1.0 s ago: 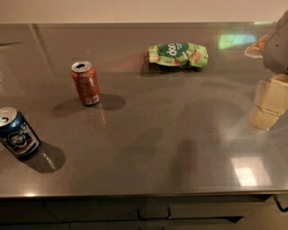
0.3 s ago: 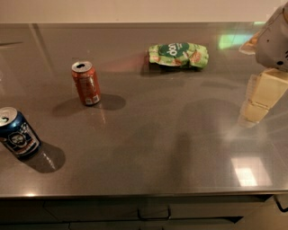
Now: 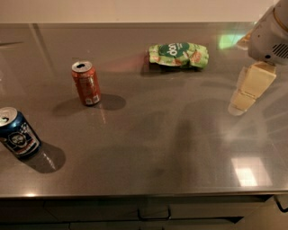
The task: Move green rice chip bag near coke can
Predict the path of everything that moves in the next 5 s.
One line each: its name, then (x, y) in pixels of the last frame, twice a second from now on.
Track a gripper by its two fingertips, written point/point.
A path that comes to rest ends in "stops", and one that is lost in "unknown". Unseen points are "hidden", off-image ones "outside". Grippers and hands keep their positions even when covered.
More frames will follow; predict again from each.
robot gripper: (234, 112)/(237, 45) (224, 95)/(235, 39) (211, 85)/(228, 37) (198, 77)/(219, 37) (186, 73)/(209, 40) (184, 69)/(208, 41) (182, 66)/(205, 41) (180, 65)/(203, 42) (180, 62)/(194, 45) (182, 60)/(190, 48) (184, 58)/(186, 51)

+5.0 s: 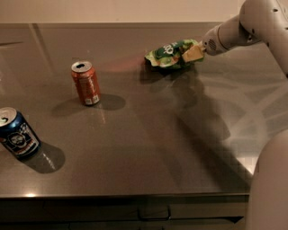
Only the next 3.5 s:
green rice chip bag: (174, 54) (170, 58) (159, 66) (146, 76) (138, 80) (131, 84) (128, 87) (126, 89)
red coke can: (86, 84) (86, 84) (86, 84) (86, 84) (86, 84) (85, 84) (81, 85) (79, 86)
robot gripper: (184, 58)/(186, 51) (181, 61)/(183, 53) (173, 69)/(174, 60) (162, 77)/(163, 68) (154, 81)/(156, 72) (148, 84)/(149, 75) (145, 87)/(146, 78) (144, 89)/(145, 80)

